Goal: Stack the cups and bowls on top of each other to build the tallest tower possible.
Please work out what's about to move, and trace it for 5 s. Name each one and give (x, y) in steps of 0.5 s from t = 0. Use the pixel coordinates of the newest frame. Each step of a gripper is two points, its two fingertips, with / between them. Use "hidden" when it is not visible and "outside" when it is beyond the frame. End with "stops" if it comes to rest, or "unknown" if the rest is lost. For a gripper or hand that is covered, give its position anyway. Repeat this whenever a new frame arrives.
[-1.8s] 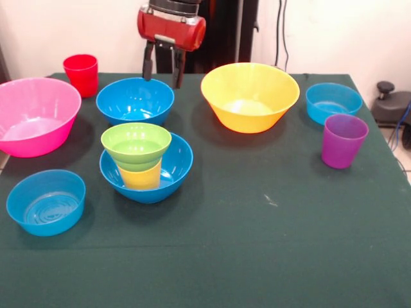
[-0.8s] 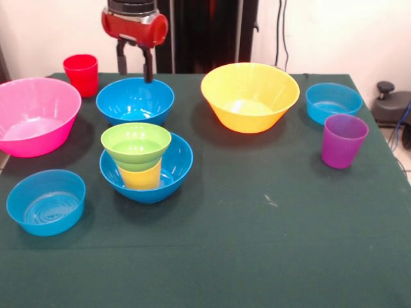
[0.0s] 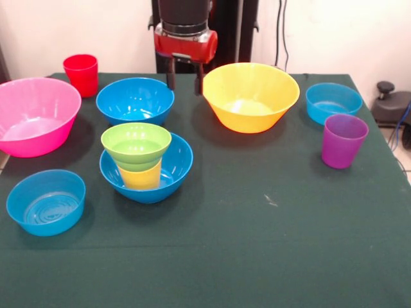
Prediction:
blue plastic bowl: (135, 105) (135, 105) (135, 105) (135, 105) (135, 105) (139, 105) (146, 109) (146, 109) (142, 108) (137, 107) (133, 107)
gripper: (197, 95)/(177, 90) (197, 99)/(178, 95) (185, 97)/(166, 92) (169, 86)/(150, 81) (178, 91)/(159, 87) (195, 103)/(177, 100) (186, 102)/(169, 98) (182, 102)/(165, 98) (182, 102)/(165, 98) (173, 100)/(155, 96) (169, 98)/(151, 94)

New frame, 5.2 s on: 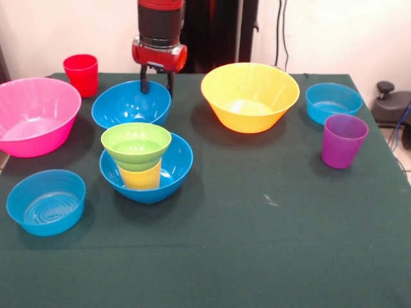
blue plastic bowl: (132, 107) (131, 107) (128, 104) (121, 96) (117, 92) (117, 92) (113, 98) (111, 89) (109, 81) (116, 73) (123, 67)
gripper: (167, 98)/(150, 94) (166, 98)/(149, 94) (166, 98)/(153, 95) (157, 95)/(157, 95) (156, 94)/(156, 94) (155, 94)/(155, 94) (151, 96)/(151, 96) (151, 85)/(151, 85) (151, 76)/(151, 76) (160, 67)/(160, 67) (168, 60)/(168, 60)

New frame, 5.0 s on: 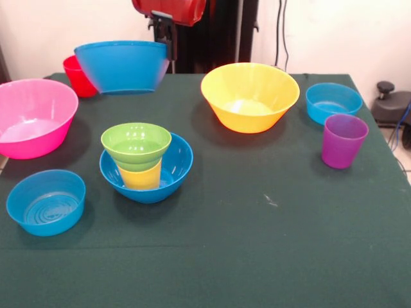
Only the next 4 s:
blue plastic bowl: (123, 67) (115, 72) (116, 69) (127, 64) (137, 62) (143, 61) (143, 65) (137, 78) (127, 74)
gripper: (168, 60)/(168, 60) (163, 64)/(163, 64) (164, 62)/(164, 62) (173, 54)/(173, 54) (181, 48)/(181, 48) (186, 48)/(186, 48) (186, 53)/(186, 53) (180, 65)/(180, 65) (171, 62)/(171, 62)

